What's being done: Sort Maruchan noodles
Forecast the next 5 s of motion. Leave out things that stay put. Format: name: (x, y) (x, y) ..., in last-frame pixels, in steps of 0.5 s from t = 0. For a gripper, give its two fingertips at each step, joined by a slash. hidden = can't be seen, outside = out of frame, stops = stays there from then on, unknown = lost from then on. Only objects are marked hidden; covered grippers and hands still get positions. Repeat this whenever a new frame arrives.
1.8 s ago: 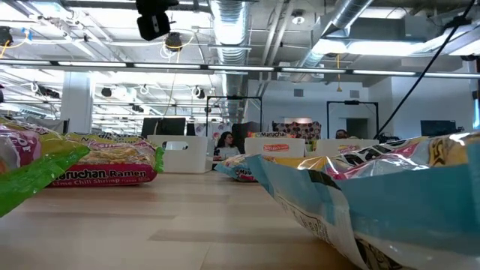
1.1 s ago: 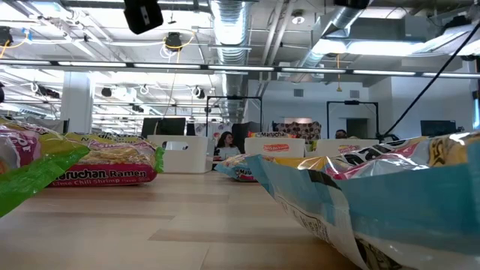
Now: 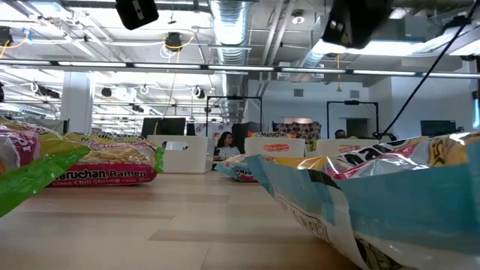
blue beef ramen packet: (394, 200) (394, 200) (395, 200) (403, 203) (408, 204) (410, 206) (416, 185) (386, 181) (320, 132) (258, 82) (250, 80)
robot's left gripper: outside outside outside outside outside (140, 2)/outside (140, 2)/outside (148, 14)/outside (153, 34)/(151, 20) (189, 46)/(196, 31) (214, 54)/(222, 39)
robot's right gripper: (381, 14)/(360, 49) (402, 80)/(372, 115) (386, 70)/(357, 111) (409, 144)/(377, 177) (376, 124)/(355, 162) (425, 175)/(393, 201) (428, 196)/(417, 206) (349, 166)/(349, 167) (293, 97)/(293, 97) (257, 61)/(257, 61) (252, 63)/(252, 63)

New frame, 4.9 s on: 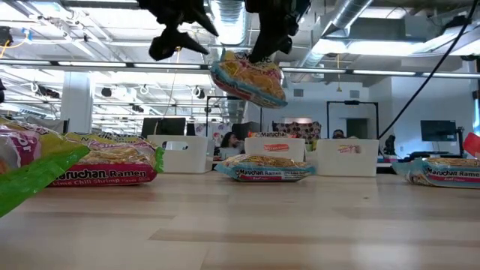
blue beef ramen packet: (250, 79) (250, 82) (251, 82) (250, 78) (237, 84) (216, 90) (194, 100) (189, 120) (190, 140) (189, 146) (188, 149)
robot's left gripper: (208, 54)/(217, 39) (228, 65)/(236, 50) (233, 77)/(242, 62) (238, 70)/(242, 60) (238, 68)/(240, 62) (207, 78)/(210, 75) (184, 82)/(186, 80) (185, 113)/(187, 111) (186, 127)/(189, 124) (180, 131)/(186, 127) (181, 107)/(187, 103)
robot's right gripper: (252, 61)/(252, 61) (252, 64)/(252, 64) (252, 64)/(252, 64) (249, 61)/(249, 61) (249, 59)/(250, 63) (253, 22)/(257, 33) (256, 24)/(261, 32) (261, 33)/(267, 41) stops

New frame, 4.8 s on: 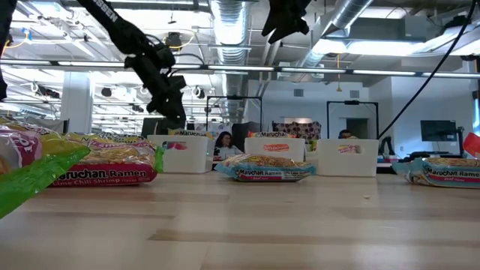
pink and green lime chili shrimp ramen packet: (100, 160) (100, 160) (100, 160) (100, 160) (100, 160) (100, 160) (100, 160) (101, 160) (106, 156) (146, 132) (204, 87)
robot's left gripper: (180, 120)/(186, 117) (181, 88)/(185, 80) (173, 64)/(174, 48) (148, 80)/(149, 62) (135, 131)/(136, 118) (142, 139)/(142, 128) (141, 142)/(142, 131) (132, 158)/(132, 147) (129, 151)/(129, 151) (169, 100)/(169, 100) (212, 58)/(212, 58)
robot's right gripper: (262, 35)/(269, 42) (269, 39)/(276, 47) (275, 40)/(281, 49) (279, 35)/(283, 45) (277, 26)/(280, 37) (277, 23)/(280, 34) (277, 23)/(280, 34) (277, 23)/(280, 34) (277, 23)/(280, 35) (299, 15)/(300, 29) outside/(288, 15)

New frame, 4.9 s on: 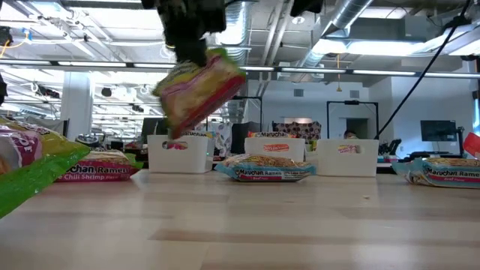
pink and green lime chili shrimp ramen packet: (199, 91) (236, 64) (252, 48) (267, 31) (270, 22) (287, 39) (308, 62) (313, 80) (322, 110) (330, 123) (339, 136)
robot's left gripper: (206, 63)/(206, 63) (235, 39)/(235, 39) (250, 24)/(250, 24) (263, 5)/(263, 5) outside outside (247, 5)/(247, 5) (238, 28)/(238, 28) (232, 34)/(232, 34) (230, 38)/(230, 38) (229, 41)/(229, 41)
robot's right gripper: outside/(292, 16) outside/(270, 6) outside/(273, 5) outside/(274, 7) outside/(278, 7) (290, 13)/(291, 13) (306, 42)/(306, 42) (312, 63)/(312, 63) (320, 93)/(320, 93) (323, 110)/(323, 110) (327, 121)/(328, 122)

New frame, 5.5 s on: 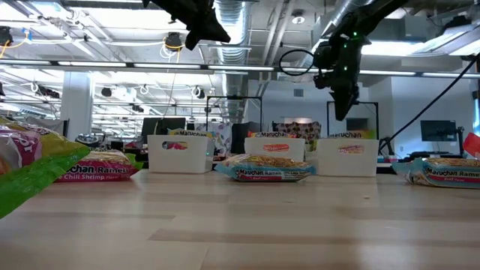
orange chicken ramen packet: (476, 149) (476, 149) (476, 149) (476, 149) (476, 149) (476, 149) (476, 149) (473, 151) (466, 157) (408, 143) (329, 106)
robot's left gripper: (229, 41)/(229, 41) (220, 48)/(220, 48) (200, 21)/(200, 21) (192, 16)/(192, 16) (189, 7)/(189, 7) (187, 2)/(187, 2) (188, 6)/(188, 6) (189, 8)/(189, 8) (189, 8)/(189, 8) (189, 16)/(189, 16) (189, 22)/(189, 22)
robot's right gripper: (336, 120)/(339, 120) (338, 94)/(342, 102) (362, 79)/(363, 91) (431, 70)/(424, 89) outside/(457, 104) outside/(469, 141) outside outside outside (370, 97)/(370, 97) (314, 61)/(314, 61)

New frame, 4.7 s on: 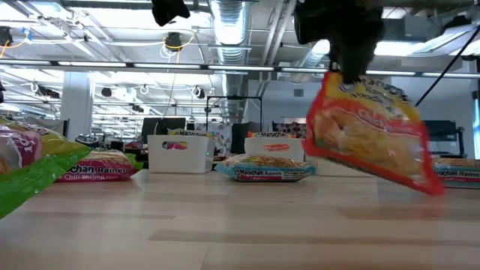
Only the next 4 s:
orange chicken ramen packet: (371, 133) (301, 89) (291, 84) (280, 79) (271, 99) (271, 107) (273, 103) (274, 116) (274, 130)
robot's left gripper: (189, 16)/(189, 16) (189, 24)/(189, 24) (189, 29)/(189, 29) (186, 37)/(186, 37) stops
robot's right gripper: (348, 82)/(347, 83) (295, 53)/(295, 53) (284, 59)/(284, 59) (279, 58)/(279, 58) (268, 78)/(268, 78) (268, 90)/(268, 91) (269, 79)/(269, 79) (272, 96)/(272, 96) (274, 112)/(274, 112)

